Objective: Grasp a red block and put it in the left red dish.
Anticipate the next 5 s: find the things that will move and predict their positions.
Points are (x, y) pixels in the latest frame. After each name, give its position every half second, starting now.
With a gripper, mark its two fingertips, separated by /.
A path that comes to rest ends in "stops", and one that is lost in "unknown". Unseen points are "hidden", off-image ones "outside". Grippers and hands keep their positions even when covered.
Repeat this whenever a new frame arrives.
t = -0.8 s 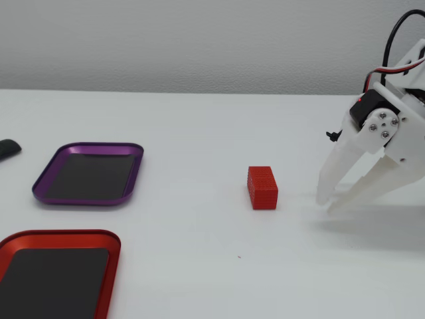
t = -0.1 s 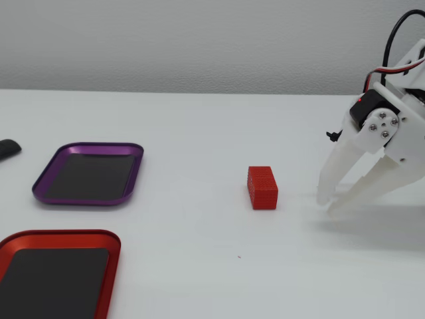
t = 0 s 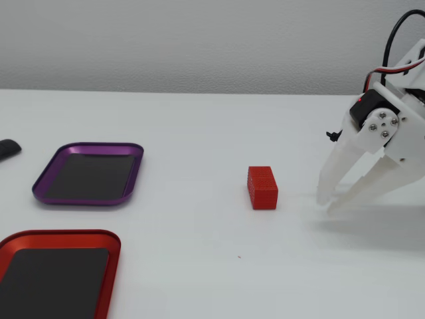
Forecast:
red block: (262, 188) (262, 188) (262, 188) (262, 188) (262, 188) (267, 188) (270, 187) (263, 122) (238, 159) (143, 218) (67, 258)
white robot gripper: (321, 203)/(329, 212) (279, 158)/(319, 178) (234, 125)/(303, 152) (235, 156)/(310, 169) (218, 161)/(291, 178) (234, 177)/(286, 185) (254, 193)/(285, 192) (239, 118)/(282, 127) (208, 145)/(256, 163) (114, 206)/(164, 224) (49, 243)/(100, 261)

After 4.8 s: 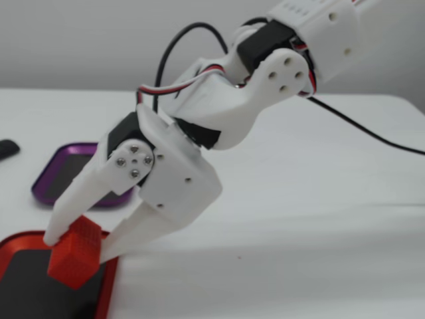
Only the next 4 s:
red block: (75, 253) (56, 266) (37, 279) (22, 290) stops
white robot gripper: (49, 243)/(100, 261) outside outside outside (323, 34)/(357, 93) (282, 177)/(326, 213) (318, 204)/(326, 213) stops

